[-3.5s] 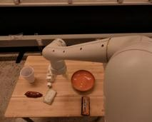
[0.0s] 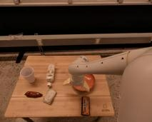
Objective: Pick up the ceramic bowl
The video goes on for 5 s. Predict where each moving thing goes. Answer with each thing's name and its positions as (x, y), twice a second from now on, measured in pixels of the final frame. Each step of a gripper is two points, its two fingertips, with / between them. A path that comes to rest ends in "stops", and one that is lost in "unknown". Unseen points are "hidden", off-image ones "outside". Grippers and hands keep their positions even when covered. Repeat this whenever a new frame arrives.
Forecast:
orange ceramic bowl: (83, 81) (83, 81) (83, 81) (83, 81) (83, 81) (83, 81) (83, 81) (85, 84) (86, 85) (85, 84) (80, 82)
robot's right gripper: (65, 85)/(86, 89) (70, 87)/(89, 93) (70, 87)/(90, 93) (68, 83)/(88, 87) (66, 84)/(85, 85) (65, 86)/(82, 86) (70, 86)/(79, 86) (74, 85)/(75, 85) (73, 83)/(74, 83) (73, 80)/(74, 80) (71, 76)/(72, 76)

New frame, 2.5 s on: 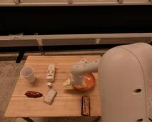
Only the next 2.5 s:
orange ceramic bowl: (83, 81) (83, 81) (85, 84) (86, 85) (85, 84) (80, 82)
robot's right gripper: (65, 86)/(82, 86) (70, 86)/(79, 86) (74, 85)/(75, 85) (73, 83)/(74, 83) (73, 80)/(74, 80) (71, 76)/(72, 76)

